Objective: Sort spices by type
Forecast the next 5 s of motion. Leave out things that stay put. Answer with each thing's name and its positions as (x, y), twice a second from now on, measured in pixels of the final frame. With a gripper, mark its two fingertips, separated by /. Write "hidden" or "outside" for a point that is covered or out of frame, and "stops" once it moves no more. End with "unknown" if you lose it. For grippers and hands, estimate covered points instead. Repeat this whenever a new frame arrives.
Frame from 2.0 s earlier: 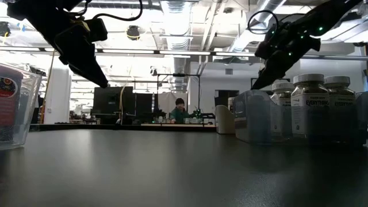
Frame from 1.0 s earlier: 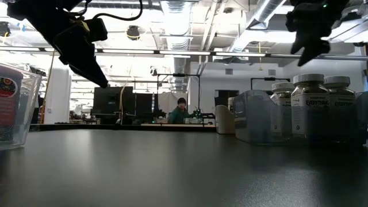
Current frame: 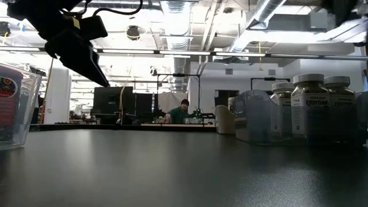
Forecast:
red smoked paprika tin: hidden hidden hidden hidden hidden hidden hidden hidden hidden (358, 6) (229, 53)
robot's right gripper: (334, 22)/(367, 41) outside outside outside outside outside outside outside outside outside (236, 30)/(255, 52)

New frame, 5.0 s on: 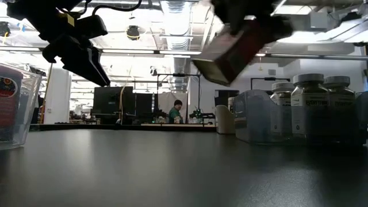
red smoked paprika tin: (229, 53) (200, 73) (180, 88) (181, 100) (199, 114) (199, 116) stops
robot's left gripper: (109, 81)/(105, 82) (109, 81)/(105, 83) (109, 81)/(105, 83) (108, 82)/(104, 83) (109, 82)/(104, 83) (109, 82)/(104, 83) (109, 82)/(105, 83) (119, 70)/(113, 67) (131, 53)/(128, 49) (168, 61)/(168, 58) (188, 68)/(191, 65)
robot's right gripper: (236, 30)/(255, 52) (190, 65)/(206, 75) (188, 74)/(205, 82) (181, 88)/(199, 94) (197, 102)/(214, 104) (197, 102)/(218, 104) (192, 76)/(210, 82) (211, 9)/(220, 19) (285, 2)/(282, 24) (341, 26)/(328, 47) (346, 20)/(329, 42)

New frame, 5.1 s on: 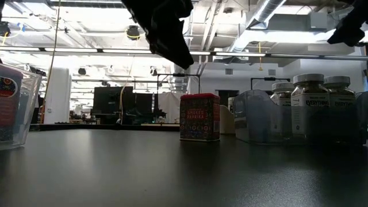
red smoked paprika tin: (200, 117) (200, 117) (200, 117) (199, 117) (199, 117) (199, 117) (199, 117) (185, 96) (152, 44) (54, 9) hidden
robot's left gripper: (187, 68)/(190, 65) (182, 71)/(193, 65) (200, 60)/(198, 53) (204, 67)/(199, 59) (211, 91)/(199, 87) (207, 107)/(192, 107) (204, 110)/(192, 112) (200, 104)/(194, 104) (160, 43)/(153, 37) outside outside

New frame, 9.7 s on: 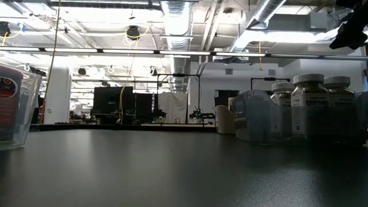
robot's left gripper: outside (163, 27)/(158, 17) (148, 59)/(145, 52) (118, 61)/(114, 53) (105, 49)/(95, 37) (98, 55)/(89, 43) (98, 61)/(89, 49) stops
robot's right gripper: (346, 27)/(331, 47) (346, 27)/(331, 47) (348, 31)/(333, 50) (348, 31)/(333, 50) (348, 31)/(333, 50) (347, 30)/(333, 50) (347, 30)/(333, 50) (325, 13)/(308, 34) (304, 25)/(293, 43) (303, 40)/(288, 56) (308, 42)/(289, 57)

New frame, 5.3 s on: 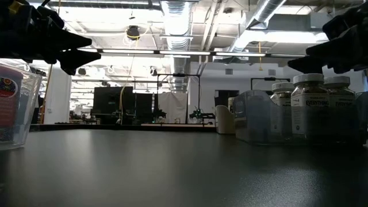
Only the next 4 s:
robot's right gripper: (306, 52)/(288, 65) (306, 63)/(287, 75) (306, 72)/(287, 83) stops

